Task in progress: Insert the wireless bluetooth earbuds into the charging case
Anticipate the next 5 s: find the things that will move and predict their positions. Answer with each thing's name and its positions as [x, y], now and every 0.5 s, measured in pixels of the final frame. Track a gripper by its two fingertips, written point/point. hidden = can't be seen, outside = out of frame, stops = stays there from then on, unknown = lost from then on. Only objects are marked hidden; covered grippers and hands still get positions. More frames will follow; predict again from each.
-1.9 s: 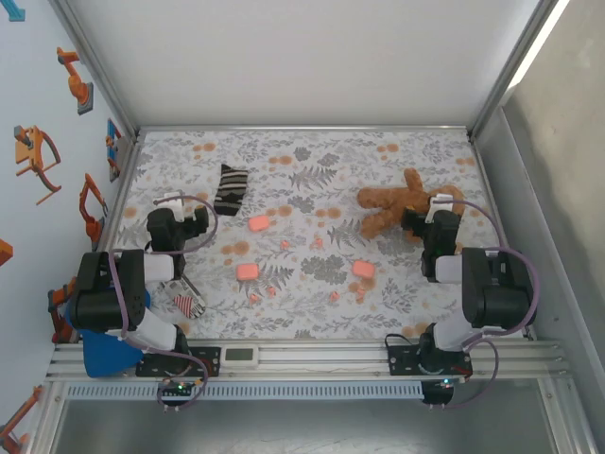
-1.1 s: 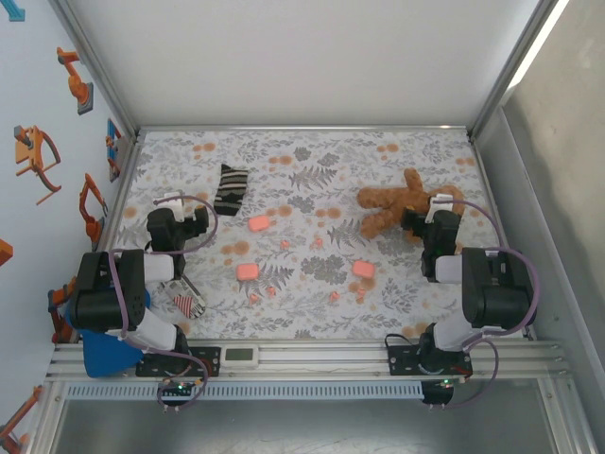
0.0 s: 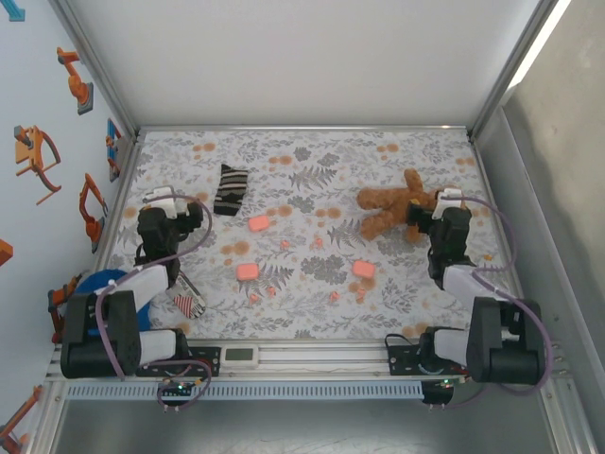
pink charging case: [363, 270] [363, 270] [363, 270] [363, 270] hidden hidden hidden hidden [351, 232] [347, 230] [342, 233]
robot's left gripper: [160, 203]/[193, 201] [175, 209]/[202, 198] [214, 238]/[236, 226] [216, 243]/[239, 231] [214, 244]/[236, 231] [213, 245]/[236, 232] [213, 245]/[236, 232] [216, 245]/[239, 232] [252, 223]/[268, 219] [296, 223]/[310, 224] [327, 231]/[341, 235]
robot's right gripper: [416, 201]/[450, 205] [395, 199]/[428, 196] [367, 247]/[394, 227] [366, 271]/[380, 250] [362, 275]/[372, 258] [360, 278]/[369, 262] [360, 279]/[367, 266] [359, 264]/[366, 251] [350, 241]/[358, 226] [346, 238]/[353, 223] [345, 239]/[352, 223]

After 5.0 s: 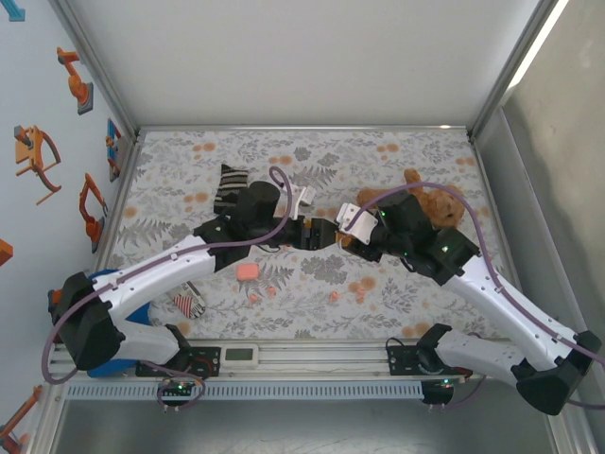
pink charging case: [342, 233] hidden hidden hidden hidden [308, 220] [304, 222] [300, 224] [297, 224] [295, 221] [294, 220]
robot's left gripper: [327, 231]/[340, 235] [336, 232]/[347, 236] [344, 233]/[351, 235] [344, 235]/[348, 236] [338, 235]/[342, 237] [299, 223]/[303, 225] [284, 220]/[287, 226] [290, 227]/[293, 235] stops
robot's right gripper: [345, 239]/[352, 223] [344, 240]/[351, 224] [345, 241]/[351, 225] [345, 242]/[352, 226] [341, 249]/[353, 220] [339, 249]/[356, 220] [326, 237]/[337, 208] [315, 233]/[323, 205] [310, 228]/[317, 201] [307, 219]/[315, 195] [307, 212]/[317, 188]

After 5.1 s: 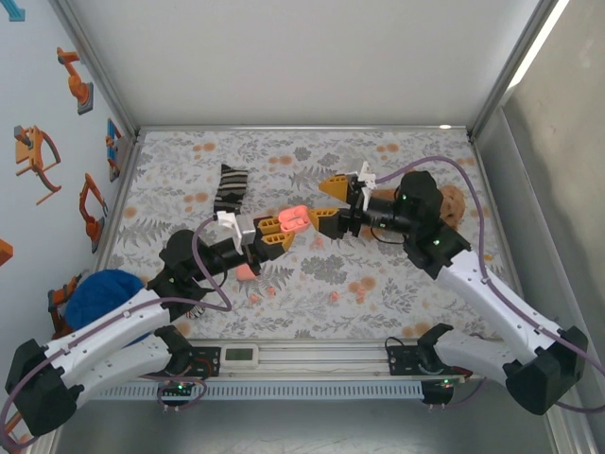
pink charging case: [294, 219] [279, 228] [269, 232] [270, 234] [270, 234] [268, 235] [268, 235] [268, 235] [268, 236] [271, 236] [277, 232]
robot's left gripper: [290, 227]/[292, 235] [275, 236]/[278, 243] [265, 239]/[268, 246] [266, 241]/[269, 248] [265, 242]/[269, 249] [264, 242]/[268, 249] [265, 242]/[268, 249] [266, 242]/[269, 249] [264, 243]/[267, 250] [268, 243]/[271, 249] [274, 239]/[277, 246]
robot's right gripper: [309, 212]/[319, 189] [325, 216]/[339, 201] [335, 247]/[350, 242] [339, 284]/[353, 283] [332, 300]/[344, 298] [327, 294]/[339, 292] [327, 297]/[337, 294] [329, 298]/[335, 296] [329, 297]/[334, 295] [328, 270]/[333, 268] [319, 240]/[324, 235]

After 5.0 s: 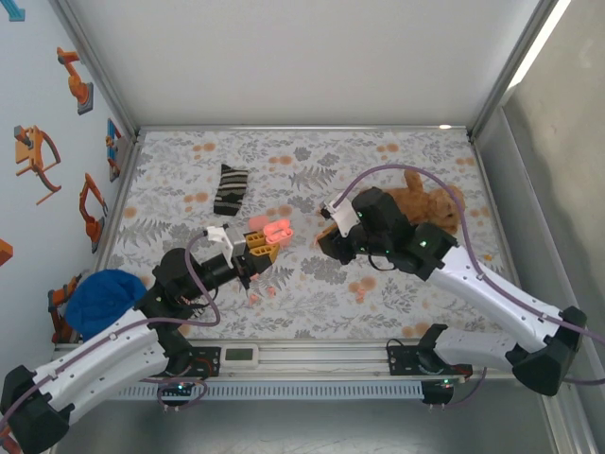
pink earbud: hidden [302, 222] [290, 224] [281, 227] [275, 229] [273, 231] [273, 233] stops
robot's right gripper: [319, 240]/[324, 236] [305, 228]/[309, 222] [291, 225]/[295, 218] [283, 230]/[287, 223] [280, 229]/[284, 222] [276, 233]/[280, 226] [275, 236]/[279, 227] [276, 237]/[288, 215] [289, 224]/[316, 191] [332, 214]/[364, 204] [350, 258]/[380, 257]

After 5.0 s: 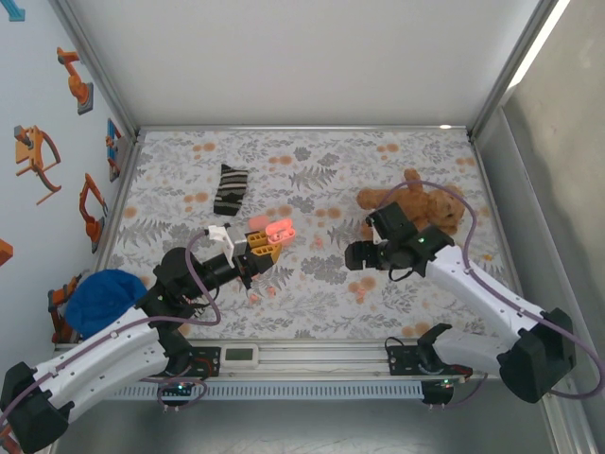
pink charging case: [280, 232] [280, 233] [280, 234] [280, 234] [281, 234] [282, 233] [283, 233] [283, 232] [283, 232] [286, 230] [292, 229]
robot's left gripper: [276, 240]/[279, 246] [276, 241]/[279, 247] [276, 241]/[279, 247] [276, 241]/[279, 248] [276, 241]/[279, 247] [278, 240]/[281, 246] [278, 240]/[281, 246] [278, 239]/[282, 245] [278, 239]/[282, 245] [281, 238]/[284, 244] [289, 236]/[292, 242]
robot's right gripper: [351, 259]/[380, 258] [352, 288]/[378, 286] [351, 292]/[374, 291] [358, 295]/[379, 294] [359, 296]/[381, 295] [356, 290]/[372, 290] [357, 291]/[370, 291] [361, 291]/[368, 291] [361, 288]/[368, 288] [360, 264]/[366, 264] [359, 230]/[366, 228]

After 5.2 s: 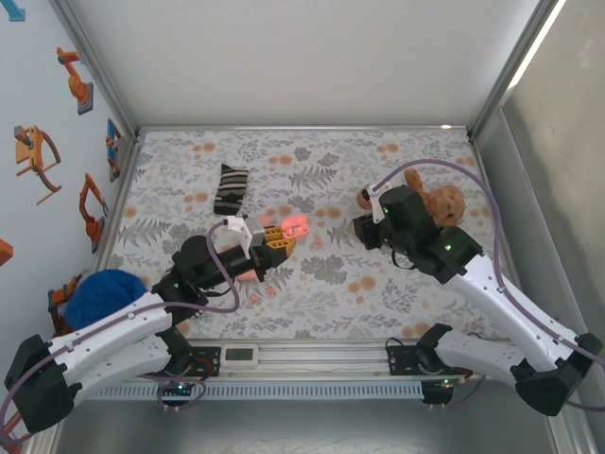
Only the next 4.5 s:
pink charging case: [294, 228] [297, 224] [301, 215] [303, 210] stops
pink earbud: [289, 231] [292, 227] [296, 218] [299, 213] stops
pink earbud: hidden hidden hidden [323, 189] [315, 195] [312, 200] [308, 204] [307, 208] hidden [307, 209]
robot's left gripper: [291, 235]/[294, 241] [293, 232]/[296, 238] [296, 224]/[299, 229] [301, 218]/[304, 223] stops
robot's right gripper: [357, 221]/[364, 219] [343, 201]/[349, 197] [331, 189]/[337, 185] [323, 192]/[328, 186] [313, 198]/[319, 193] [312, 202]/[317, 196] [310, 204]/[316, 199] [307, 209]/[318, 198] [309, 197]/[334, 179] [316, 192]/[348, 175]

